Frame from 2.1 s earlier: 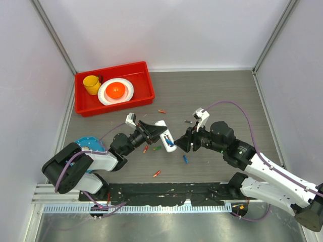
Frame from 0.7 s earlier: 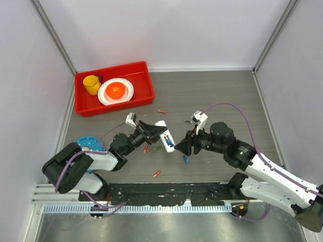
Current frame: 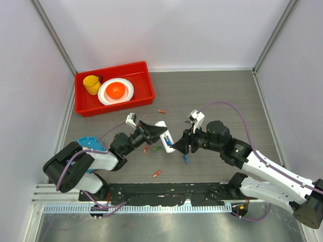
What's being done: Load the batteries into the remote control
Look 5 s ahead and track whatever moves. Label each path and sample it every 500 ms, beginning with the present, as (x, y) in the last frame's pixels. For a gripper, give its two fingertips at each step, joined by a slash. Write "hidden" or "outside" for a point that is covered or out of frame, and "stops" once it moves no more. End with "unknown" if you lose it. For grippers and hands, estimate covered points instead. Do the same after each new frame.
robot's right gripper: (173, 145)/(179, 140) (171, 145)/(177, 140) (170, 146)/(176, 141) (170, 146)/(176, 139) (168, 141)/(175, 138) (167, 141)/(174, 138) (166, 141)/(173, 138) (167, 140)/(174, 137) (169, 146)/(175, 140) stops

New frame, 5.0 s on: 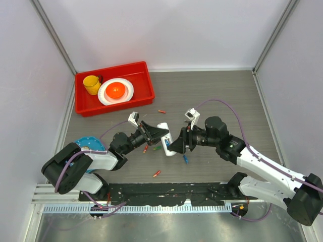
robot's right gripper: (168, 147)/(174, 142) (167, 147)/(173, 142) (171, 144)/(177, 138) (171, 146)/(177, 141) (171, 147)/(177, 141) (169, 146)/(174, 141) (167, 146)/(172, 142) (167, 145)/(171, 142) (166, 144)/(170, 142) stops

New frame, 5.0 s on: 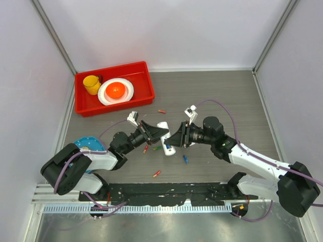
white remote control: (166, 139) (166, 138) (168, 142) (168, 141) (166, 140) (162, 137) (153, 136) (144, 135) (143, 139) stops
blue battery: (168, 145) (167, 144) (169, 148) (168, 147) (167, 146) (162, 143) (154, 142) (145, 141) (144, 145) stops
robot's left gripper: (168, 132)/(168, 130) (168, 130)/(168, 129) (171, 134)/(171, 132) (170, 133)/(170, 132) (170, 133)/(170, 132) (160, 126)/(160, 125) (155, 128)/(155, 127) (144, 126)/(143, 126) (144, 130)/(143, 129) stops
robot's right gripper: (165, 142)/(167, 141) (164, 140)/(167, 140) (163, 142)/(169, 140) (168, 142)/(173, 140) (167, 143)/(173, 141) (176, 130)/(185, 128) (183, 146)/(194, 143) (161, 147)/(171, 142) (151, 147)/(164, 142) (154, 148)/(167, 144) (154, 148)/(165, 144)

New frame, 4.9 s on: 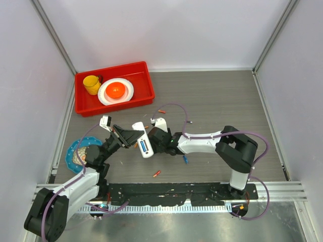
robot's right gripper: (154, 148)/(165, 144) (157, 148)/(164, 145) (170, 141)/(178, 142) (168, 140)/(176, 139) (170, 143)/(175, 136) (170, 141)/(173, 134) (169, 143)/(176, 131) (177, 111)/(191, 112) (170, 131)/(178, 133) (171, 134)/(177, 136) (172, 135)/(178, 137)

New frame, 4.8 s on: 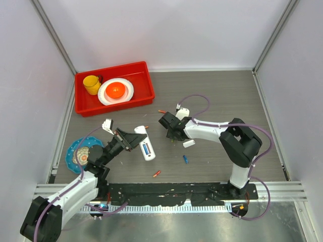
white remote control: (145, 143) (145, 143) (145, 143) (152, 139) (155, 135) stops
blue battery: (146, 149) (146, 149) (146, 149) (153, 144) (157, 139) (157, 139) (157, 139) (156, 140) (156, 141) hidden hidden
green battery: (174, 138) (174, 138) hidden hidden hidden hidden hidden hidden hidden (157, 139) (157, 139)
robot's left gripper: (146, 135)/(146, 134) (146, 134)/(146, 134) (146, 135)/(146, 134) (154, 130)/(154, 129) (157, 127)/(157, 126) stops
robot's right gripper: (172, 135)/(178, 137) (174, 136)/(177, 136) (179, 132)/(180, 132) (181, 132)/(182, 132) (164, 138)/(165, 138) (159, 135)/(160, 135) (159, 133)/(159, 133) (158, 135)/(158, 135) (156, 137)/(157, 136) (155, 137)/(158, 136) (154, 138)/(159, 136)

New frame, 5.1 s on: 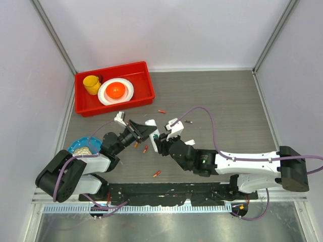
robot's right gripper: (155, 138)/(160, 136) (155, 138)/(165, 134) (156, 130)/(171, 127) (155, 134)/(167, 134) (156, 133)/(167, 136) (155, 129)/(164, 133) (155, 130)/(163, 134) (155, 131)/(163, 135) (155, 131)/(162, 136) stops

